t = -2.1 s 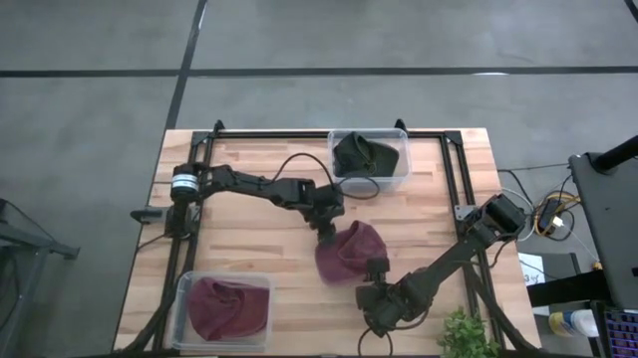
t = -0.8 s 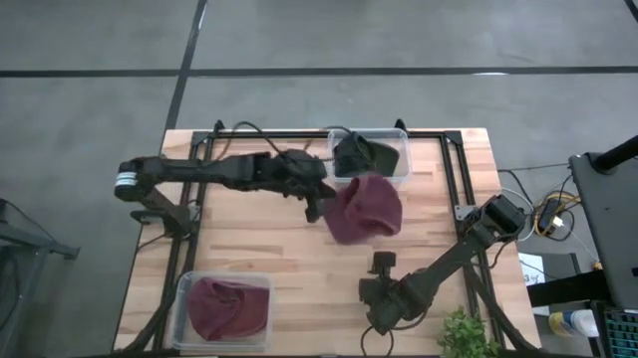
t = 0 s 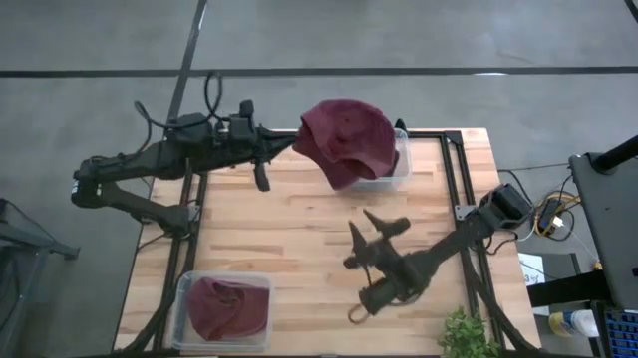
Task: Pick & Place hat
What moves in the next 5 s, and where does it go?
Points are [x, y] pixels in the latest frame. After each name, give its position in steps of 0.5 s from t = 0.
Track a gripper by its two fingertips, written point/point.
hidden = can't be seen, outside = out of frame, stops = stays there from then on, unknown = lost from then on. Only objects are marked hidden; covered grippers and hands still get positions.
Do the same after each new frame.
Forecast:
maroon cap: [347, 141] [336, 124] [306, 97] [280, 85] [283, 89] [289, 94] [296, 99] [297, 120] [295, 151] [293, 182] [279, 222]
robot's left gripper: [296, 135]/[296, 135] [281, 121]/[281, 121] [252, 102]/[252, 102] [228, 95]/[228, 95] [231, 94]/[231, 94] [242, 103]/[242, 103] [251, 107]/[251, 107] [259, 118]/[261, 122] [251, 136]/[254, 145] [245, 136]/[249, 145] [244, 150]/[245, 157]
robot's right gripper: [350, 225]/[363, 215] [357, 179]/[371, 170] [304, 208]/[309, 191] [293, 216]/[295, 197] [308, 157]/[321, 141] [305, 149]/[316, 133] [306, 142]/[313, 132] [314, 134]/[314, 133] [335, 130]/[335, 130] [332, 172]/[332, 172] [316, 216]/[316, 215]

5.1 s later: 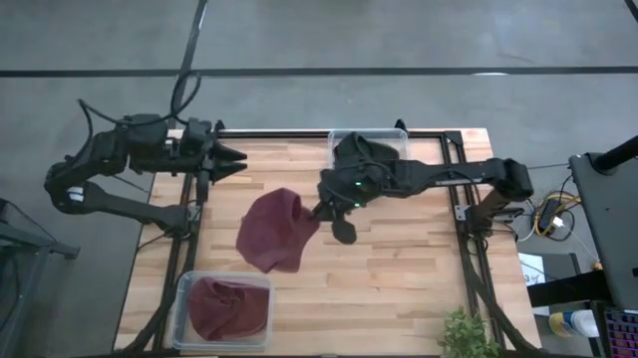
maroon cap: [276, 231] [249, 270] [227, 299] [227, 304] stops
robot's left gripper: [246, 155]/[246, 163] [234, 149]/[236, 157] [231, 149]/[233, 157] [231, 149]/[234, 157] [232, 150]/[234, 158] [240, 160]/[240, 161] [238, 177]/[238, 177] [236, 183]/[236, 183] [236, 192]/[236, 193] [224, 200]/[224, 200] [234, 202]/[234, 202]
robot's right gripper: [310, 219]/[310, 219] [282, 248]/[281, 248] [258, 275]/[258, 275] [260, 275]/[260, 275] [263, 277]/[258, 264] [272, 253]/[272, 253] [284, 237]/[284, 237] [335, 219]/[335, 219] [382, 199]/[382, 199] [400, 204]/[400, 204] [399, 212]/[399, 212]

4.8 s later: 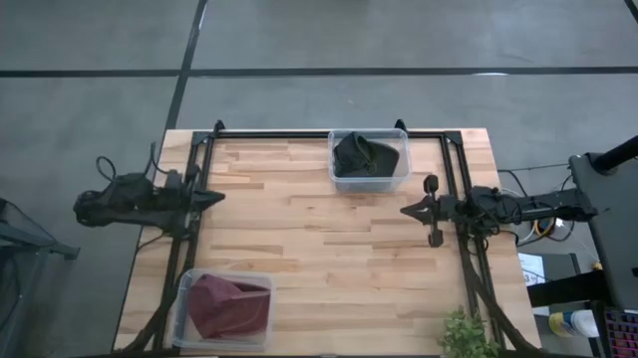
robot's left gripper: [227, 200]/[227, 200] [243, 206]/[243, 206] [246, 207]/[246, 207] [250, 212]/[250, 212] stops

